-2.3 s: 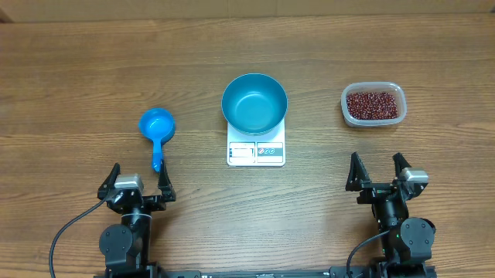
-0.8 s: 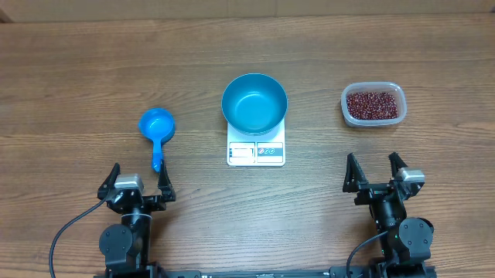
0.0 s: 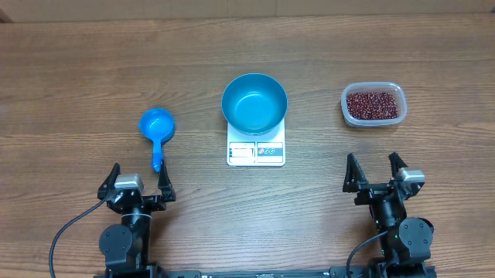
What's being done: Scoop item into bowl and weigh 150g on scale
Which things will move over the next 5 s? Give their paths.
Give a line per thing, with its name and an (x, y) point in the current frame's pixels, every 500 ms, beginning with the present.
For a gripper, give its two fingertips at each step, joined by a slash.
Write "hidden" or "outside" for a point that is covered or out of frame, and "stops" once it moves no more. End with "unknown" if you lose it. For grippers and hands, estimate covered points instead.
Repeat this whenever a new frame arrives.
robot's left gripper: (120, 165)/(162, 162) (120, 165)/(162, 162) (120, 165)/(162, 162) (120, 165)/(162, 162) (120, 167)/(162, 163) (106, 161)/(152, 156) (94, 133)/(143, 127) (103, 131)/(148, 124) (111, 137)/(153, 130) (120, 136)/(150, 131) (114, 136)/(155, 130)

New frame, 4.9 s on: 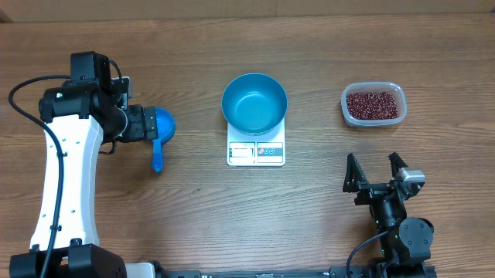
robot's left gripper: (115, 136)/(155, 130) (111, 123)/(152, 117) (114, 124)/(153, 124) (119, 117)/(155, 118) (123, 110)/(158, 113) (131, 118)/(164, 123) (135, 120)/(166, 127) (138, 123)/(166, 130) (141, 127)/(164, 132) (138, 127)/(168, 134) (144, 126)/(164, 131)

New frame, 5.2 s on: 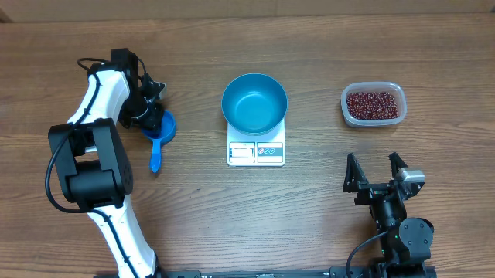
blue measuring scoop: (158, 134) (160, 135) (163, 136) (165, 136) (164, 137) (157, 109) (159, 68) (188, 65) (224, 73) (246, 79) (259, 84)
robot's left gripper: (148, 127)/(160, 130) (153, 128)/(156, 128) (154, 127)/(158, 128) (156, 127)/(158, 128) (157, 129)/(157, 129) (148, 105)/(149, 105) (140, 65)/(140, 65) (184, 62)/(184, 62) (207, 85)/(207, 85) (240, 99)/(240, 99) (250, 104)/(250, 104)

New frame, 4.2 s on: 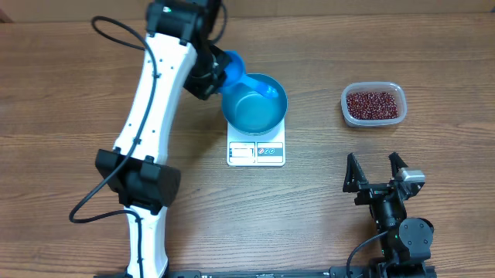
blue measuring scoop: (238, 76) (251, 81) (265, 87) (271, 89) (274, 89) (277, 89) (281, 89) (289, 91) (300, 91) (304, 93) (307, 93)
robot's left gripper: (218, 91)/(219, 91) (250, 104)/(250, 104) (247, 103)/(247, 103) (246, 101)/(246, 101) (248, 102)/(248, 102) (256, 102)/(256, 102) (260, 104)/(261, 104) (269, 108)/(269, 108) (280, 108)/(281, 108) (286, 111)/(287, 110) (287, 111)/(287, 111)
robot's right gripper: (352, 155)/(391, 154) (352, 155)/(391, 154) (350, 156)/(388, 154) (358, 162)/(398, 157) (325, 136)/(354, 125) (305, 120)/(322, 116) (311, 96)/(326, 106) (318, 92)/(326, 102) (319, 94)/(325, 100) (321, 96)/(324, 99) (322, 96)/(324, 98)

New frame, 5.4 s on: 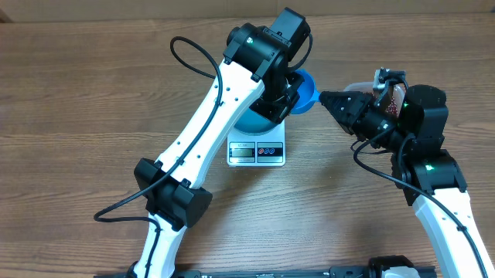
blue measuring scoop: (307, 93) (309, 94) (309, 94) (309, 95) (309, 97) (309, 97) (310, 98) (312, 97) (320, 95) (343, 91) (369, 86)
robot's left gripper: (288, 112)/(288, 112) (289, 113)/(289, 113) (289, 113)/(289, 113) (289, 113)/(289, 113) (288, 114)/(288, 114) (288, 115)/(288, 114) (275, 133)/(299, 98) (270, 115)/(300, 80) (226, 74)/(268, 54) (189, 50)/(236, 52) (214, 85)/(250, 99)
robot's right gripper: (322, 96)/(324, 98) (323, 97)/(324, 97) (324, 97)/(324, 97) (323, 95)/(326, 99) (325, 96)/(325, 97) (325, 97)/(325, 97) (325, 97)/(325, 97) (328, 96)/(328, 96) (337, 93)/(337, 93) (361, 85)/(361, 85) (384, 85)/(384, 85)

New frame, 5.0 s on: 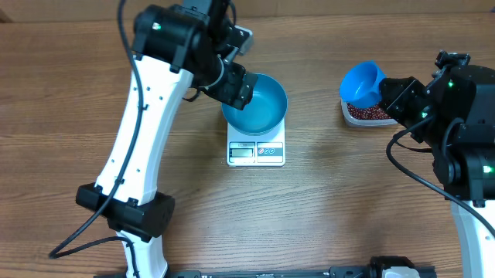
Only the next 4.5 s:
blue measuring scoop: (369, 86) (378, 100) (379, 100) (380, 101) (384, 104) (389, 105) (397, 102) (405, 100) (413, 97) (418, 94)
robot's left gripper: (214, 85)/(250, 99) (228, 83)/(253, 95) (239, 73)/(262, 88) (240, 68)/(262, 83) (234, 87)/(260, 105) (227, 103)/(260, 125) (223, 112)/(253, 136) (218, 116)/(246, 147) stops
robot's right gripper: (384, 85)/(384, 85) (389, 97)/(389, 97) (390, 98)/(390, 98) (391, 98)/(391, 98) (394, 102)/(394, 102) (399, 103)/(399, 103) (399, 103)/(399, 103) (412, 86)/(412, 86) (413, 82)/(413, 82) (411, 76)/(411, 76)

